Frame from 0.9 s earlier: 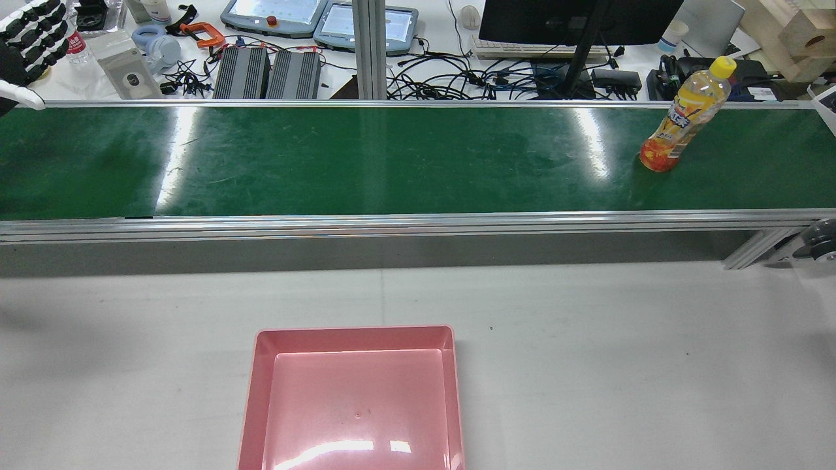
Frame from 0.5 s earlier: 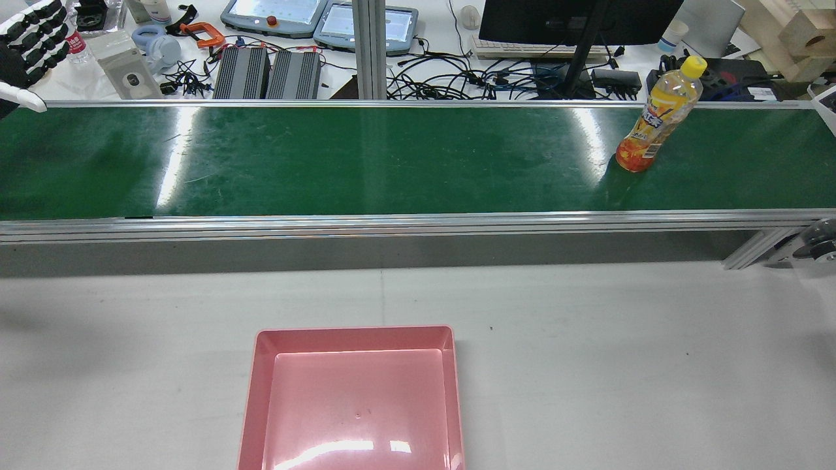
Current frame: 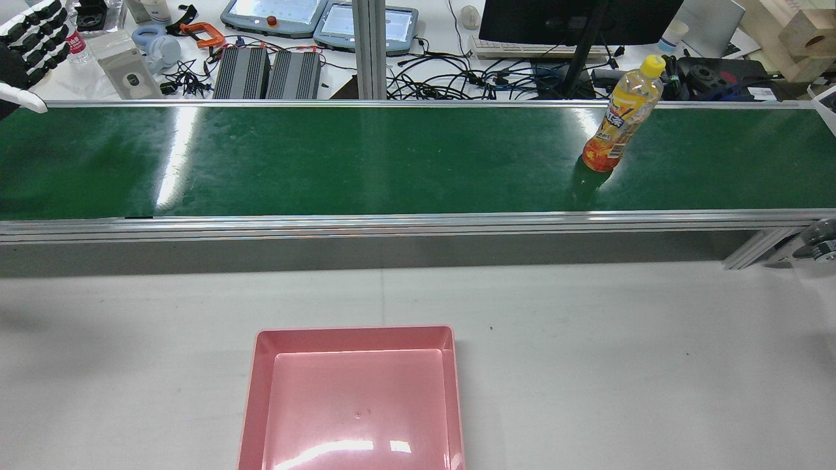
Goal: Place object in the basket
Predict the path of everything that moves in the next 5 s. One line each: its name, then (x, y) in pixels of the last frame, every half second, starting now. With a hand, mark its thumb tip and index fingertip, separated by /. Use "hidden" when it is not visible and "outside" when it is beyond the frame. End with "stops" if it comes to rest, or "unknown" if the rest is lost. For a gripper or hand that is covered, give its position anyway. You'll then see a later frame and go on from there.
orange drink bottle with yellow cap: (623, 115) (583, 115) (545, 115) (506, 114) (466, 114) (427, 114) (386, 114) (348, 114) (306, 113) (264, 112) (223, 112)
black and white robot hand: (46, 110)/(60, 3) (46, 110)/(60, 3) (46, 110)/(60, 3) (47, 110)/(62, 3) (47, 111)/(62, 5) (46, 113)/(59, 6) (55, 111)/(68, 4) (89, 112)/(101, 1) (133, 122)/(151, 16) (173, 134)/(196, 31) (198, 144)/(223, 40)

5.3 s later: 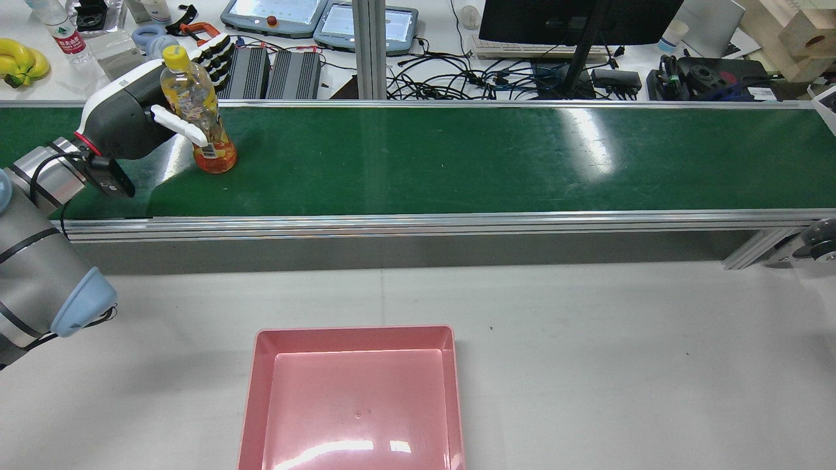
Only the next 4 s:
orange drink bottle with yellow cap: (197, 111) (162, 110) (158, 109) (196, 123) (242, 187) (321, 310) (332, 334) (344, 359) (351, 375)
black and white robot hand: (204, 144)/(230, 38) (179, 132)/(183, 79) (170, 126)/(188, 110) (203, 142)/(225, 127) (245, 213)/(270, 198) (317, 347)/(348, 326) (325, 384)/(378, 307) (333, 421)/(409, 288) (338, 445)/(428, 275)

